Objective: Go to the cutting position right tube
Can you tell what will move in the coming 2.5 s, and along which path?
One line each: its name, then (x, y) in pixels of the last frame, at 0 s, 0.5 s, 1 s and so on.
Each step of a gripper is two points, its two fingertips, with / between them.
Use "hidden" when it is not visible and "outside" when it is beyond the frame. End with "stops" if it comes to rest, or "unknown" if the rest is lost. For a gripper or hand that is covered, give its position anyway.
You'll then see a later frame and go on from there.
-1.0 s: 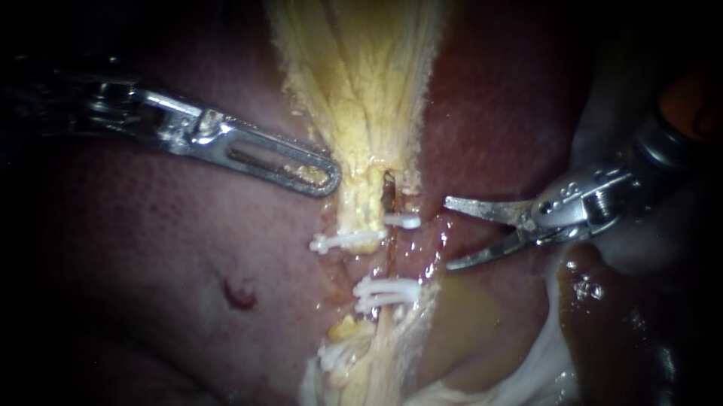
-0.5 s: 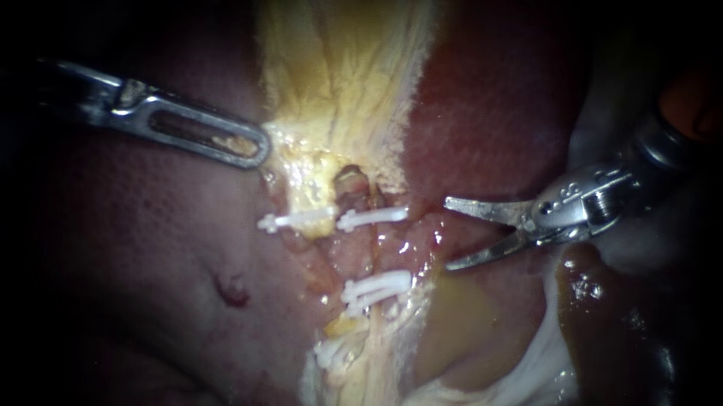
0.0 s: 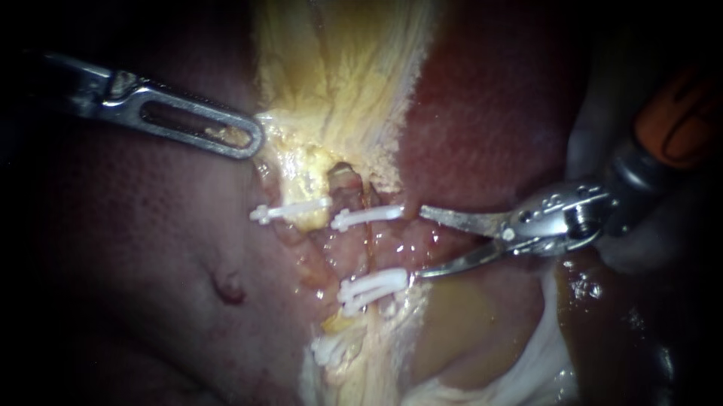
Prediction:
pair of white surgical clips: (373, 290) (373, 290) (373, 290) (373, 292) (365, 295) (359, 298)
right gripper: (419, 211)/(415, 275) (393, 227)/(392, 283) (371, 227)/(358, 275) (338, 237)/(349, 286) (316, 244)/(327, 293) (299, 249)/(310, 298)

